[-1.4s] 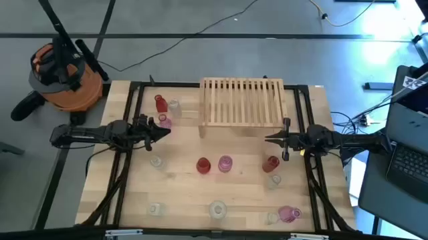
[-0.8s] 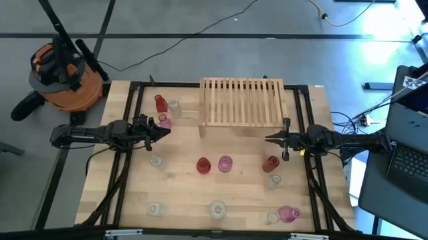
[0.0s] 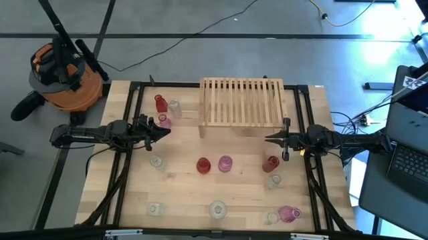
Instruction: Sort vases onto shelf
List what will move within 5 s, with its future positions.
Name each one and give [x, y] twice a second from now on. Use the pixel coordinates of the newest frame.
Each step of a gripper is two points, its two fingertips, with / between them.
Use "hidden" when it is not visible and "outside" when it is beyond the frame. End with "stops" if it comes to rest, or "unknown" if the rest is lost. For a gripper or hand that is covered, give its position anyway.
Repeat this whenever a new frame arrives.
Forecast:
robot's left gripper: [171, 131]/[171, 132] [171, 131]/[171, 132] [171, 131]/[171, 132] [171, 128]/[171, 128] [167, 122]/[167, 123] [163, 115]/[163, 115] [164, 119]/[164, 120] stops
robot's right gripper: [265, 139]/[265, 139] [265, 139]/[265, 139] [265, 139]/[265, 139] [265, 139]/[265, 139] [266, 138]/[266, 138] [266, 140]/[266, 140] [269, 141]/[269, 141] [271, 128]/[271, 128] [272, 124]/[272, 124] [281, 129]/[281, 128] [272, 133]/[275, 120]

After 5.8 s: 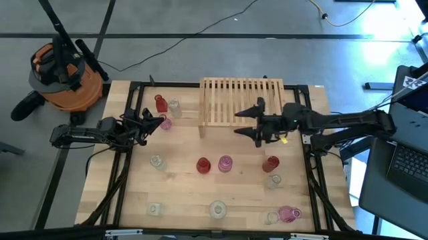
robot's left gripper: [164, 119]/[164, 120] [164, 119]/[164, 120] [162, 116]/[162, 118] [189, 95]/[190, 101] [183, 75]/[182, 81] stops
robot's right gripper: [234, 130]/[234, 117] [229, 128]/[229, 115] [229, 122]/[231, 109] [231, 99]/[236, 84] [235, 78]/[239, 58] [239, 61]/[240, 59] [242, 50]/[243, 49] [238, 51]/[238, 50] [238, 53]/[238, 51] [239, 63]/[239, 61] [240, 55]/[241, 54]

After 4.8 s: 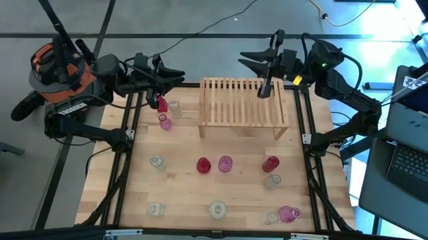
robot's left gripper: [184, 73]/[183, 78] [184, 73]/[183, 78] [183, 70]/[183, 75] [183, 77]/[184, 81] [168, 87]/[171, 91] [155, 92]/[159, 96] [148, 91]/[158, 95] [149, 92]/[158, 94] [152, 96]/[160, 99] [156, 100]/[161, 102] [156, 100]/[157, 101]
robot's right gripper: [240, 57]/[240, 56] [233, 64]/[233, 62] [231, 62]/[231, 60] [232, 60]/[232, 58] [231, 61]/[232, 59] [230, 66]/[230, 62] [229, 71]/[231, 56] stops

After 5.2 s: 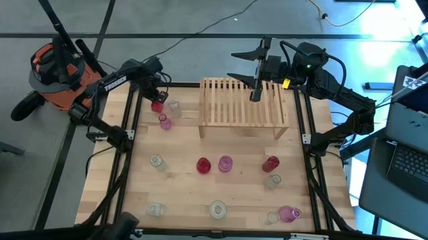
red glass bottle vase: [157, 104] [163, 90] [186, 76] [204, 74] [216, 77] [218, 81] [219, 85] [223, 81] [234, 76] [265, 72] [282, 74]
robot's left gripper: [154, 101]/[155, 101] [156, 91]/[157, 91] [175, 71]/[176, 72] [200, 75]/[201, 76] [208, 77]/[208, 77] [210, 82]/[210, 82] [208, 82]/[211, 85] [193, 70]/[198, 77] [178, 72]/[184, 78] [183, 80]/[188, 87] [186, 75]/[192, 81]
robot's right gripper: [229, 71]/[231, 56] [227, 78]/[229, 63] [218, 85]/[220, 70] [216, 86]/[218, 69] [214, 89]/[215, 72] [214, 85]/[215, 75] [214, 89]/[215, 79] [215, 94]/[215, 84] [225, 81]/[226, 71] [257, 74]/[262, 68] [275, 74]/[283, 71]

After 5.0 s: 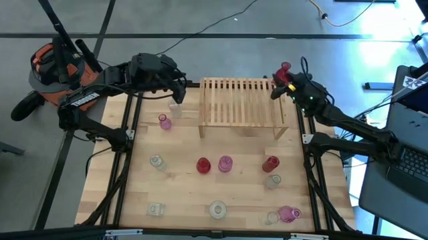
red glass bottle vase: [282, 74] [280, 76] [273, 79] [273, 82] [274, 84] stops
robot's left gripper: [186, 75]/[192, 81] [185, 73]/[191, 79] [185, 74]/[191, 80] [185, 74]/[191, 80] [185, 74]/[191, 81] [185, 75]/[191, 81] [186, 75]/[191, 81] [186, 75]/[191, 81] [180, 88]/[185, 95] [167, 100]/[173, 103] [170, 94]/[177, 96]
robot's right gripper: [275, 74]/[283, 71] [271, 76]/[279, 75] [269, 78]/[277, 77] [270, 81]/[278, 80] [267, 82]/[276, 81] [267, 82]/[278, 80] [271, 72]/[284, 70] [259, 66]/[269, 55] [256, 95]/[256, 79] stops

